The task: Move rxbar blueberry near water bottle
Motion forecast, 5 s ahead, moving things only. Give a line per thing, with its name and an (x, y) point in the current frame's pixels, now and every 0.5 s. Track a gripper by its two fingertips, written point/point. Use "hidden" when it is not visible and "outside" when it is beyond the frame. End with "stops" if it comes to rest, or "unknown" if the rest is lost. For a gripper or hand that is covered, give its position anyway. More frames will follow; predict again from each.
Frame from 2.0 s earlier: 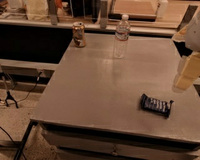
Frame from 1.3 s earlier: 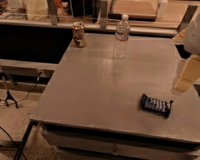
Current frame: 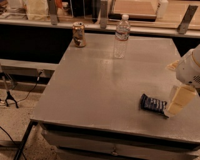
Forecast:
dark blue snack bar: (156, 106) (156, 106) (156, 106) (156, 105) (154, 102) (154, 102) (154, 102) (154, 102) (154, 101) (155, 98) (155, 90)
robot gripper: (168, 115)/(166, 67) (165, 119)/(165, 74) (162, 118)/(163, 78) (161, 113)/(160, 86) (161, 117)/(161, 82) (162, 119)/(161, 81) (162, 120)/(162, 80) (159, 112)/(158, 90) (159, 108)/(158, 92) (158, 103)/(158, 91) (158, 95)/(158, 83)

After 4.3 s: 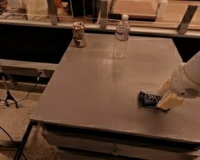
dark blue snack bar: (155, 101) (155, 93) (155, 85) (153, 74) (148, 62) (144, 55) (139, 57) (137, 57) (135, 58) (135, 59) (134, 62)
robot gripper: (158, 106)/(158, 94) (158, 98)/(158, 86) (158, 90)/(158, 78) (156, 79)/(157, 67) (151, 65)/(152, 54) (146, 59)/(147, 49) (142, 60)/(143, 51) (139, 60)/(140, 52) (138, 61)/(138, 52) (137, 62)/(138, 54) (136, 66)/(138, 52)

